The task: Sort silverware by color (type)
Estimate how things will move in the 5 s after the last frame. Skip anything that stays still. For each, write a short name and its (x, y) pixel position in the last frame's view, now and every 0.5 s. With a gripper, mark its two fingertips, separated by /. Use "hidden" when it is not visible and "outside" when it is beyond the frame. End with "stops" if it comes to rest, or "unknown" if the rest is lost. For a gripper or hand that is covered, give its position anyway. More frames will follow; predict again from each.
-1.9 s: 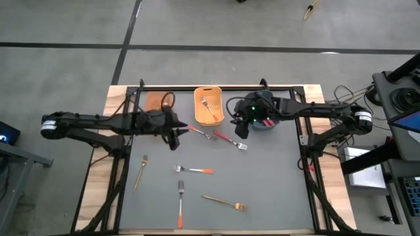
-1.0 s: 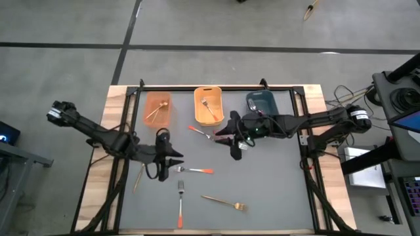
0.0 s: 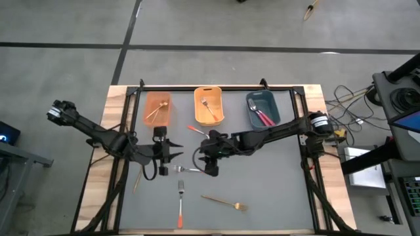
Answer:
orange-handled fork: (194, 170) (194, 170) (194, 170) (194, 170) (194, 170) (193, 169) (193, 168) (193, 168) (195, 162) (195, 153) (197, 139)
robot's left gripper: (183, 147)/(183, 152) (179, 140)/(179, 144) (176, 139)/(177, 143) stops
robot's right gripper: (199, 158)/(199, 153) (190, 159)/(191, 154) (185, 166)/(186, 160) (188, 169)/(188, 164) (188, 169)/(188, 164) (189, 171)/(189, 166) (189, 169)/(189, 167) (189, 168)/(189, 168) (190, 165)/(190, 165) (189, 152)/(189, 151) (192, 133)/(193, 133)

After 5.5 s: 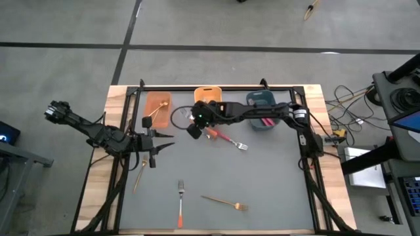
orange-handled fork: (199, 124) (203, 109) (208, 106) (209, 108) stops
robot's left gripper: (174, 137)/(174, 142) (173, 132)/(174, 137) (172, 131)/(173, 136) (173, 125)/(175, 130) (177, 110)/(179, 114) (177, 103)/(179, 108) (177, 102)/(178, 106) (176, 99)/(178, 104) (176, 89)/(179, 93) (178, 78)/(181, 82) (180, 75)/(182, 79)
robot's right gripper: (195, 119)/(195, 119) (199, 105)/(199, 104) (206, 100)/(207, 99) stops

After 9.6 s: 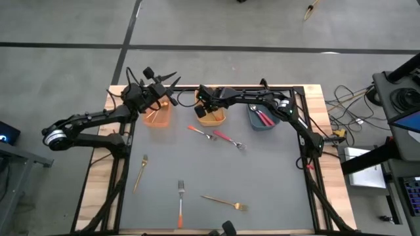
robot's left gripper: (178, 73)/(180, 76) (178, 73)/(180, 76) (178, 73)/(180, 76) (178, 73)/(180, 76) (178, 73)/(180, 76) (178, 73)/(180, 76) (178, 73)/(180, 76) (176, 70)/(179, 73) (172, 90)/(174, 93) (158, 101)/(160, 104) (154, 108)/(156, 111)
robot's right gripper: (209, 107)/(209, 106) (208, 107)/(209, 106) (206, 106)/(210, 105) (208, 105)/(212, 103) (210, 107)/(212, 105) (210, 109)/(213, 107) (210, 110)/(213, 108) (209, 98)/(211, 95) (214, 92)/(216, 89) (219, 96)/(221, 93) (220, 98)/(222, 94)

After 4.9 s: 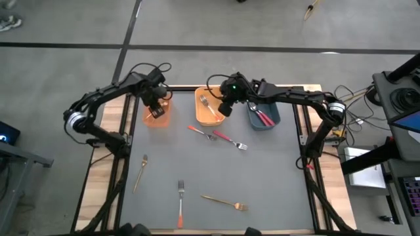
robot's left gripper: (155, 107)/(157, 110) (154, 110)/(156, 113) (155, 109)/(157, 112) (156, 110)/(158, 112) (157, 111)/(157, 111) (160, 102)/(161, 104) (160, 103)/(162, 105) (158, 102)/(161, 104) (161, 102)/(163, 104) stops

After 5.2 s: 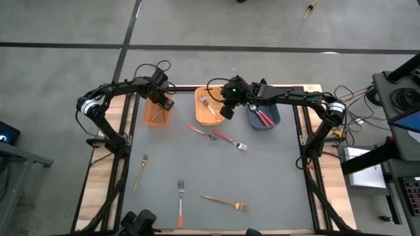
gold fork: (158, 111) (158, 111) (158, 112) (157, 112) (157, 112) (157, 112) (157, 112) (157, 112) (157, 112) (156, 107) (153, 96)
robot's left gripper: (162, 102)/(164, 103) (162, 102)/(163, 103) (162, 103)/(162, 103) (159, 101)/(159, 102) (157, 108)/(158, 109) (157, 110)/(160, 112) (158, 109)/(160, 111) (158, 109)/(160, 110) (159, 109)/(159, 109) (158, 104)/(158, 104) (157, 96)/(157, 96)

